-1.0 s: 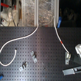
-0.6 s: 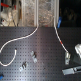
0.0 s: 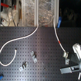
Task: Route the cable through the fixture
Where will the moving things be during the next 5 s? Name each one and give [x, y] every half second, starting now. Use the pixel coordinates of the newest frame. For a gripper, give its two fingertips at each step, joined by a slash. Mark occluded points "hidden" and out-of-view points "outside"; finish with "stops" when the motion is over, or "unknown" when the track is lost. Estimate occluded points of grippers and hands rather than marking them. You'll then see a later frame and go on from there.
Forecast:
white cable with red mark: [35, 41] [35, 41] [35, 41] [34, 41] [34, 41] [34, 40] [33, 40] [33, 39] stops
robot's right gripper: [74, 58]/[74, 57] [72, 58]/[72, 58] [71, 59]/[71, 58] [69, 60]/[69, 59] [66, 60]/[66, 59] [65, 59]/[65, 59] [63, 58]/[63, 57] [61, 57]/[61, 56] [57, 57]/[58, 56] [58, 58]/[58, 57] [59, 58]/[59, 57]

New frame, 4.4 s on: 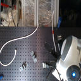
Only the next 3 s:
robot's right gripper: [57, 57]/[58, 57] [58, 58]/[59, 57] [59, 58]/[60, 57] [59, 57]/[59, 56] [59, 56]/[59, 56] [59, 56]/[59, 55] [59, 57]/[59, 56]

